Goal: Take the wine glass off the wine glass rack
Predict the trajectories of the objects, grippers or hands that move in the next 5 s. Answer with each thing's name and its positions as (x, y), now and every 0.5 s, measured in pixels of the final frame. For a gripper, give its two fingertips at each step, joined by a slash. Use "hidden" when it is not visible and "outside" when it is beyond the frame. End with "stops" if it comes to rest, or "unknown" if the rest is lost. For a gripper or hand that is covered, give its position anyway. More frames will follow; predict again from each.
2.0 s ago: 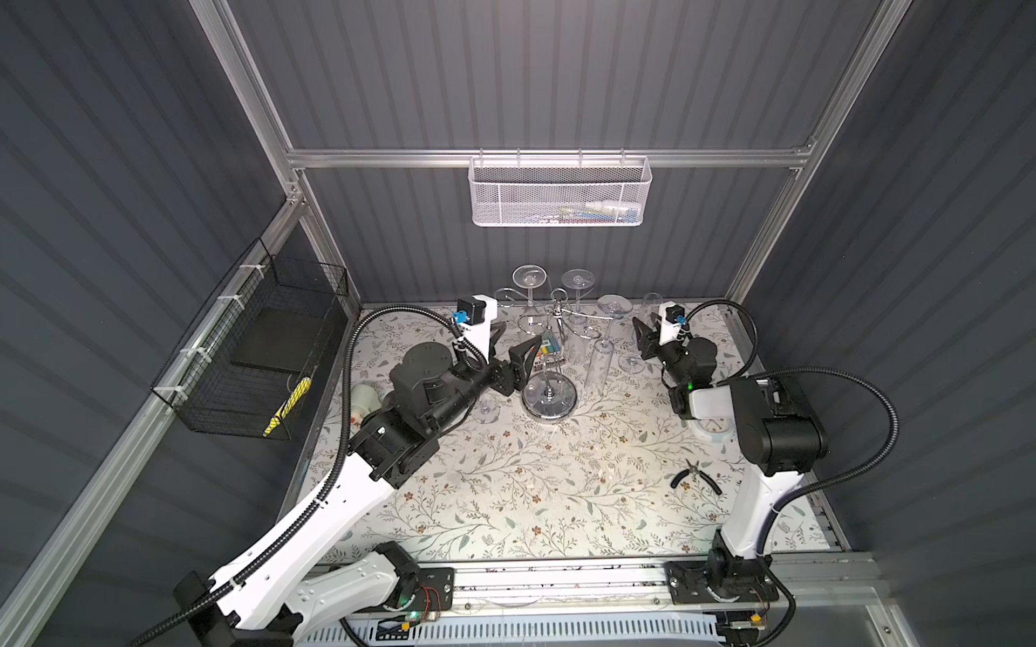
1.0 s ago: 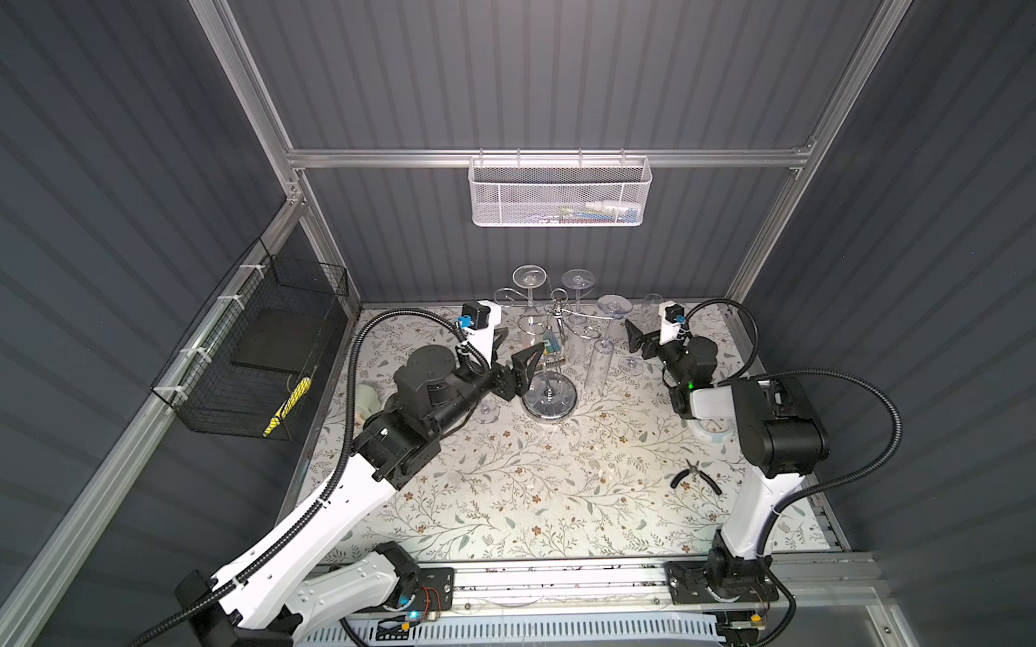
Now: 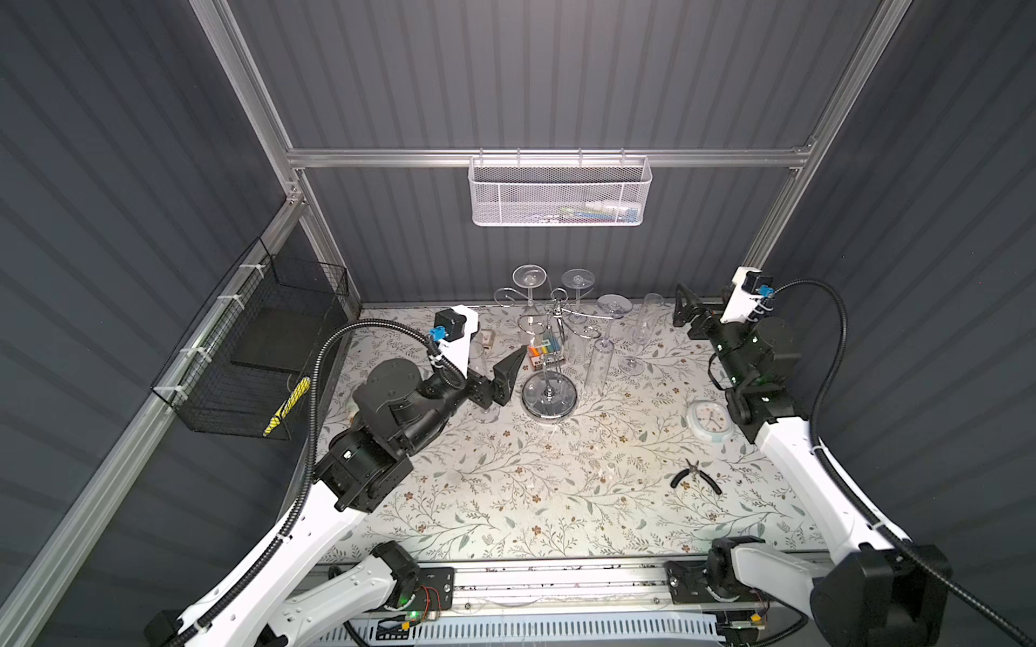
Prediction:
clear champagne flute: (604, 353) (604, 353) (604, 353) (604, 353) (604, 353) (604, 348) (602, 345) (601, 343) (598, 338) stops
robot's right gripper: (677, 285)/(720, 284) (664, 310)/(693, 320) (638, 305)/(650, 319) (625, 294)/(631, 308) (624, 293)/(627, 304) (623, 294)/(624, 301) (622, 299)/(623, 303) (621, 298)/(621, 299) (621, 298)/(621, 299) (627, 291)/(626, 292) (633, 293)/(633, 294)

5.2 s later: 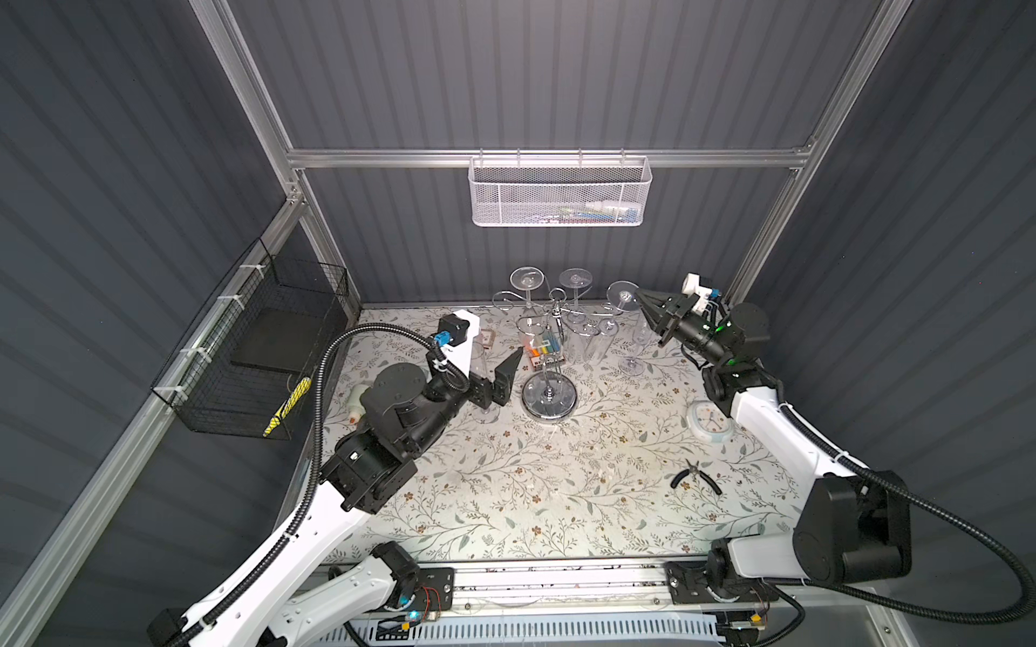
clear champagne flute: (601, 332) (602, 337) (598, 333) (593, 329) (592, 325) (613, 321) (645, 298) (682, 259) (674, 260) (652, 258) (622, 273)
robot's left gripper: (475, 327)/(522, 351) (471, 332)/(518, 356) (463, 334)/(511, 357) (457, 336)/(505, 358) (448, 338)/(498, 360) (444, 340)/(494, 362) (461, 336)/(508, 357) (511, 315)/(549, 330) (539, 311)/(565, 313) (572, 318)/(586, 311) (598, 322)/(600, 310)
robot's right gripper: (635, 293)/(635, 294) (628, 302)/(627, 303) (621, 288)/(621, 289) (609, 287)/(609, 288) (609, 278)/(609, 279) (634, 274)/(634, 275) (668, 259)/(667, 260) (696, 257)/(696, 257) (685, 289)/(686, 288) (658, 323)/(658, 321) (629, 354)/(629, 351)

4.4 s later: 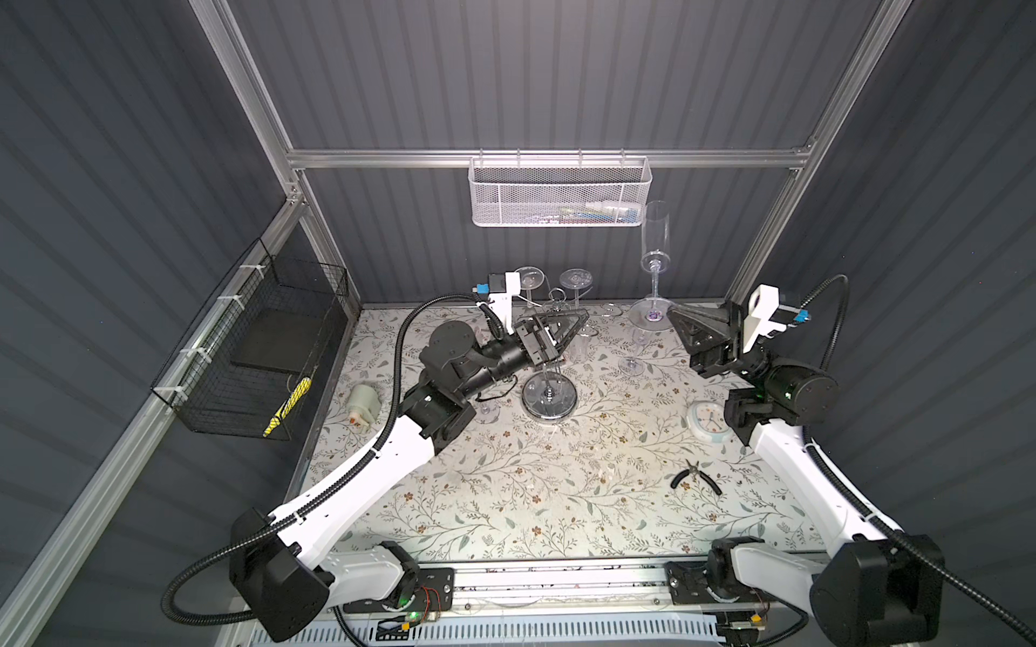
clear champagne flute: (656, 256) (626, 271) (598, 285) (592, 287) (590, 287) (579, 277) (562, 261) (553, 270) (553, 280) (557, 283) (561, 284)
robot's left gripper: (568, 318)/(585, 312) (597, 321)/(599, 310) (604, 325)/(604, 318) (606, 322)/(605, 318) (610, 324)/(609, 323) (610, 323)/(609, 322) (589, 314)/(591, 315) (543, 318)/(546, 321) (541, 325)/(545, 327) (547, 329)/(551, 332) (548, 332)/(552, 335)
robot's right gripper: (661, 319)/(661, 317) (632, 352)/(632, 350) (616, 361)/(616, 358) (612, 366)/(612, 364) (611, 370)/(611, 367) (613, 395)/(612, 335) (634, 359)/(648, 304) (620, 309)/(632, 277) (576, 301)/(588, 272) (562, 282)/(573, 259) (556, 272)/(563, 258)

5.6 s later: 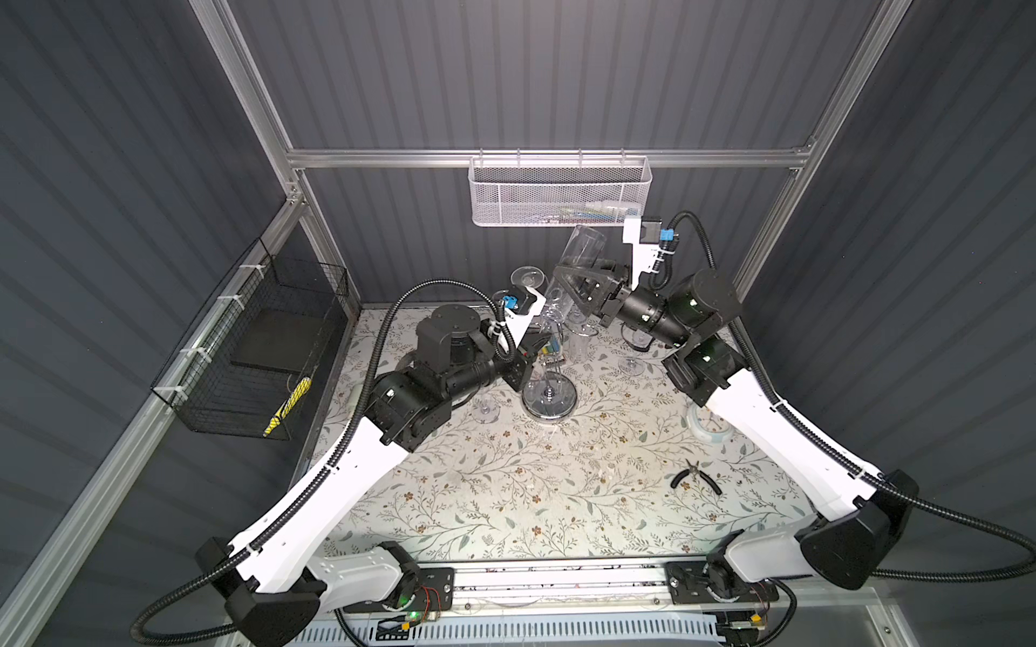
clear champagne flute: (565, 285) (612, 277) (660, 270) (707, 271) (727, 306) (711, 325) (699, 330) (693, 333) stops
robot's left gripper: (546, 333)/(549, 336) (524, 319)/(551, 343) (506, 319)/(542, 347) (499, 318)/(537, 341) (486, 312)/(526, 324) (481, 307)/(523, 314) (481, 305)/(524, 311) (481, 305)/(524, 310) (483, 305)/(525, 310) (479, 306)/(523, 312) (471, 300)/(518, 311)
robot's right gripper: (556, 271)/(560, 261) (555, 275)/(560, 264) (615, 254)/(625, 240) (694, 253)/(716, 242) (724, 285)/(746, 281) (709, 302)/(727, 300) (689, 310)/(706, 307) (687, 313)/(704, 310) (685, 312)/(703, 309) (679, 312)/(717, 307) (700, 304)/(744, 305)

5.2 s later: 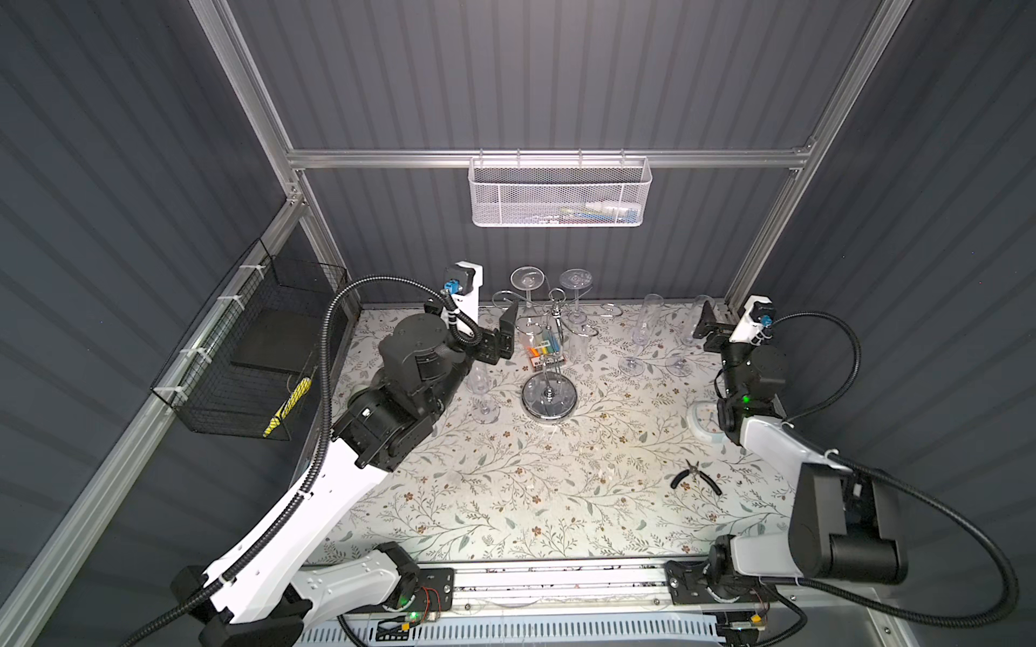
clear champagne flute: (529, 319) (529, 319) (529, 319) (529, 319) (530, 319) (531, 319) (528, 316) (529, 306) (531, 297) stops
robot's left gripper: (468, 291)/(517, 304) (441, 253)/(483, 261) (469, 258)/(487, 251) (499, 269)/(511, 260) (514, 274)/(522, 268) (516, 276)/(520, 272) (516, 274)/(518, 272) (516, 272)/(517, 271) (516, 259)/(517, 257) (521, 244)/(522, 242) (529, 253)/(530, 251)
robot's right gripper: (707, 300)/(752, 304) (697, 327)/(738, 335) (672, 355)/(705, 363) (662, 364)/(691, 372) (660, 371)/(687, 381) (661, 372)/(688, 383) (662, 375)/(689, 386) (663, 378)/(691, 389) stops

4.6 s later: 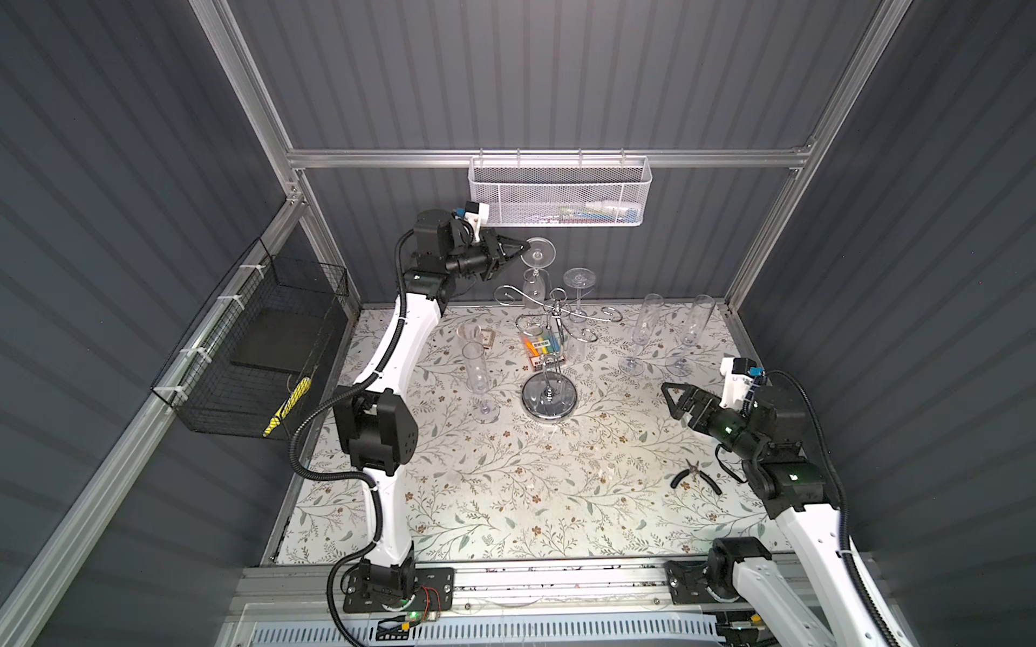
clear champagne flute: (534, 288) (536, 296) (536, 299) (533, 302) (514, 299) (479, 272) (473, 262) (563, 278) (602, 305) (624, 319) (633, 327)
robot's left gripper: (525, 245)/(526, 243) (529, 254)/(530, 253) (530, 257)/(530, 256) (527, 259)/(528, 257) (511, 261)/(512, 260) (478, 247)/(480, 246) (473, 251)/(476, 252) (569, 296)/(571, 299) (621, 358)/(622, 362) (648, 389)/(649, 393) (648, 391)/(649, 395)
robot's right gripper: (663, 384)/(692, 394) (662, 386)/(691, 396) (664, 388)/(693, 398) (666, 390)/(696, 401) (667, 394)/(697, 405) (678, 371)/(708, 385) (654, 327)/(678, 330) (631, 314)/(647, 309) (641, 321)/(651, 319) (636, 359)/(647, 359) (635, 369)/(643, 369)

